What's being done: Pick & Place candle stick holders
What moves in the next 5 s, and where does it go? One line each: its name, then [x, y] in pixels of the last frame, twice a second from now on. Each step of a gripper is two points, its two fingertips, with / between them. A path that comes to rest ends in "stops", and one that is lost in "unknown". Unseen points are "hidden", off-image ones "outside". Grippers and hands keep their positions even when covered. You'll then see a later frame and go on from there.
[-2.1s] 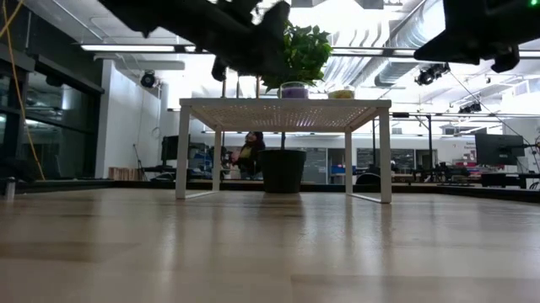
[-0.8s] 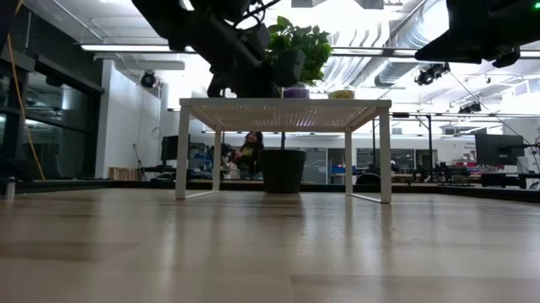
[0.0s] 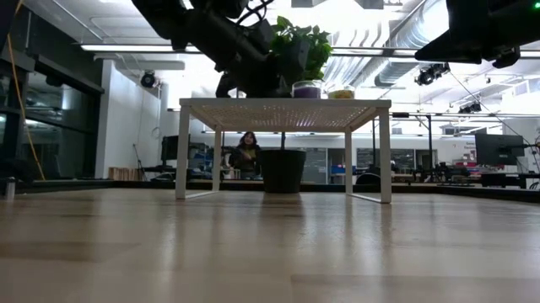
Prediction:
robot's left gripper: [289, 97]/[290, 96] [293, 103]/[295, 102] [309, 85]/[310, 84] [318, 85]/[319, 85] [317, 86]/[318, 85] [314, 90]/[315, 89] [308, 86]/[309, 85] [285, 95]/[287, 95] [291, 102]/[292, 102] [292, 101]/[294, 101] [286, 88]/[287, 87]

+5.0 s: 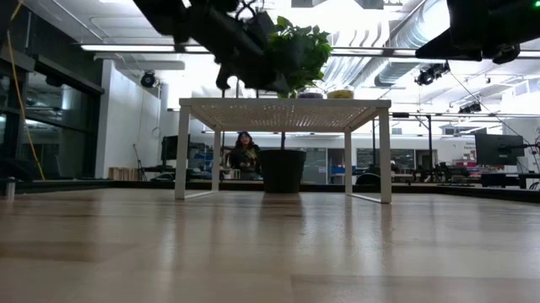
robot's left gripper: [286, 88]/[287, 87] [257, 39]/[258, 38] [205, 29]/[205, 28] [189, 35]/[188, 34] [188, 31]/[187, 30] [174, 39]/[173, 38] [174, 63]/[174, 62] [173, 71]/[173, 70] [174, 82]/[174, 81] [172, 69]/[172, 68] [162, 83]/[162, 82]
robot's right gripper: [416, 54]/[416, 54] [435, 37]/[435, 37] [462, 17]/[462, 17] outside outside outside [460, 26]/[460, 26] [432, 57]/[432, 57] [423, 78]/[423, 78] stops

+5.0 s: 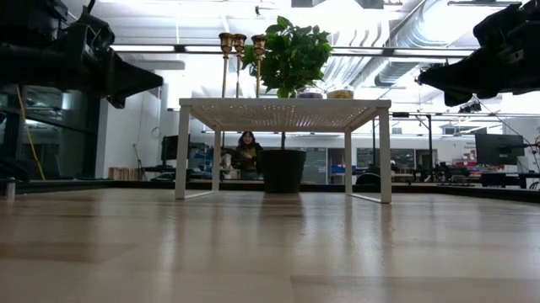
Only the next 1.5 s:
robot's left gripper: [162, 83]/[162, 82] [146, 83]/[146, 82] stops

